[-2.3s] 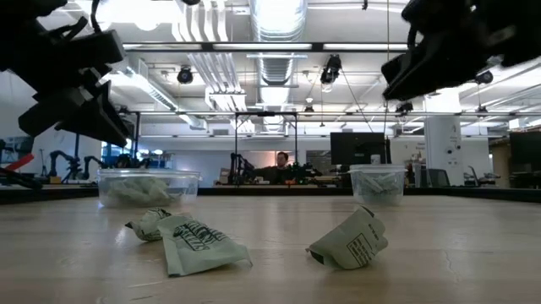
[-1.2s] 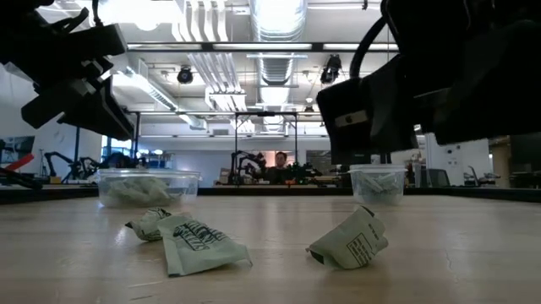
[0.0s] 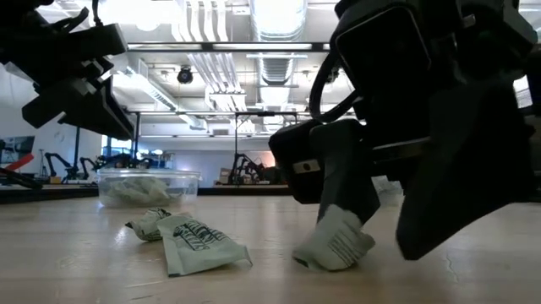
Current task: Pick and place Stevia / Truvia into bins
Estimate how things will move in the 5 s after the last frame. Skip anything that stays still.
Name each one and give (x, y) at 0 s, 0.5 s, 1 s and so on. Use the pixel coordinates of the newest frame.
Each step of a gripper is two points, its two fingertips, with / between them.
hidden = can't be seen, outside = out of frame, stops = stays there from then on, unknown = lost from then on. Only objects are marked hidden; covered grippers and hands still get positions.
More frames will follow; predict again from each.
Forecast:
pale green sweetener packet: (335, 241) (333, 236) (335, 192) (344, 161) (354, 131) (367, 138) (367, 154) (370, 181) stops
robot's left gripper: (130, 127)/(129, 134) (131, 127)/(129, 134) (131, 127)/(129, 134) (130, 128)/(129, 135) (131, 128)/(129, 135) (133, 125)/(132, 132) (133, 125)/(132, 132) (133, 125)/(132, 132) (166, 104)/(163, 109) (186, 103)/(173, 104) (177, 173)/(155, 180)
robot's right gripper: (398, 249)/(334, 245) (359, 260)/(341, 257) (348, 207)/(348, 207) (339, 151)/(339, 151) (354, 128)/(354, 128) (370, 141)/(370, 141) (372, 154)/(372, 154) (371, 153)/(372, 150) (366, 139)/(364, 136) (373, 134)/(368, 132) (369, 124)/(364, 124)

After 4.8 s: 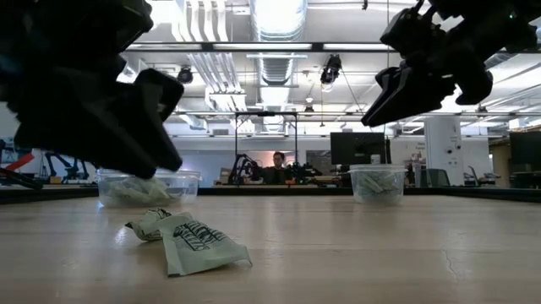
crumpled green sweetener packet: (156, 225) (156, 225) (162, 224) (171, 223) (175, 223) (182, 206) (192, 167) (195, 132) (170, 122) (151, 152) (143, 171)
robot's left gripper: (176, 162)/(157, 168) (175, 168)/(147, 172) (181, 201)/(155, 208) (176, 211)/(151, 219) (177, 212)/(153, 220) (168, 217)/(165, 219) (187, 196)/(186, 196) (190, 129)/(190, 129) (168, 116)/(168, 116) (141, 155)/(141, 155) (143, 155)/(143, 155)

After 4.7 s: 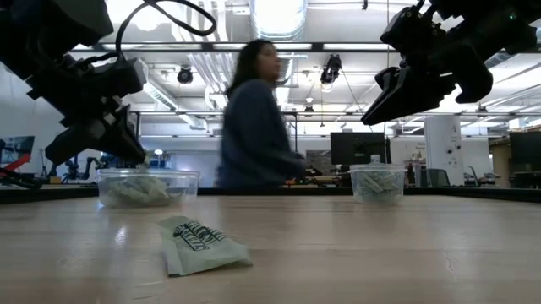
crumpled green sweetener packet: (144, 164) (142, 176) (142, 181) stops
robot's left gripper: (142, 155)/(142, 155) (143, 154)/(143, 155) (144, 151)/(141, 160) (144, 150)/(140, 158) (136, 138)/(133, 142) (134, 129)/(131, 132) (133, 130)/(130, 132) (140, 100)/(129, 97) (132, 86)/(101, 87) (175, 111)/(136, 113) (210, 192)/(176, 196)
robot's right gripper: (367, 123)/(364, 123) (369, 122)/(365, 122) (371, 88)/(364, 91) (357, 90)/(344, 94) (296, 140)/(259, 151) (246, 174)/(202, 187) (231, 153)/(187, 168) (332, 168)/(287, 180) (376, 100)/(352, 107) (420, 84)/(400, 93) (426, 79)/(405, 89)

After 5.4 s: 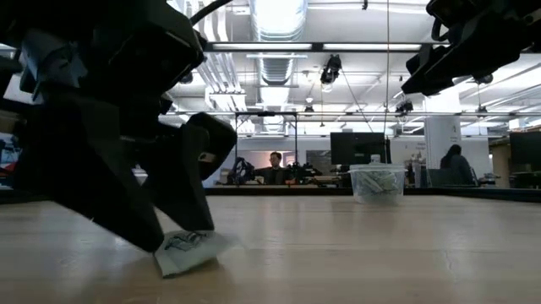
green Stevia packet with logo: (192, 251) (217, 206) (220, 125) (188, 100) (150, 122) (156, 149) (153, 183) stops
robot's left gripper: (203, 232)/(165, 239) (184, 237)/(181, 237) (214, 114)/(214, 114) (172, 83)/(172, 84) (136, 117)/(136, 117) (142, 134)/(142, 136) (172, 100)/(174, 106) (203, 51)/(203, 52) (195, 51)/(194, 50) (159, 55)/(155, 53) (141, 55)/(136, 51)
robot's right gripper: (426, 82)/(405, 92) (426, 82)/(405, 92) (426, 82)/(405, 92) (427, 84)/(406, 94) (427, 84)/(406, 94) (426, 84)/(406, 94) (424, 80)/(403, 90) (415, 32)/(393, 40) (452, 2)/(428, 11) (449, 22)/(437, 33) (446, 37)/(435, 47)

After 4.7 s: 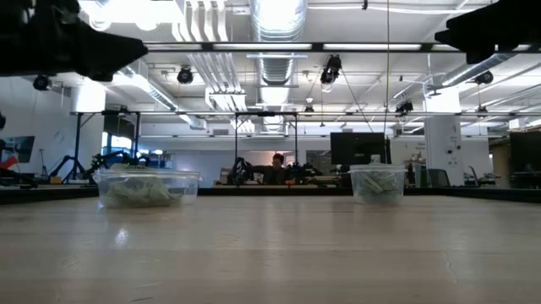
robot's left gripper: (149, 56)/(145, 52) (141, 61)/(136, 58) (141, 61)/(136, 58) (141, 67)/(137, 64) (140, 83)/(135, 81) (139, 95)/(132, 93) (140, 102)/(133, 101) (144, 76)/(138, 72) stops
robot's right gripper: (446, 29)/(435, 39) (444, 48)/(433, 57) (460, 40)/(440, 46) (440, 68)/(425, 73) (434, 74)/(420, 80) (433, 78)/(419, 85) (432, 86)/(417, 93) (430, 80)/(416, 88) (431, 71)/(416, 80) (432, 76)/(417, 85) (432, 76)/(417, 86)

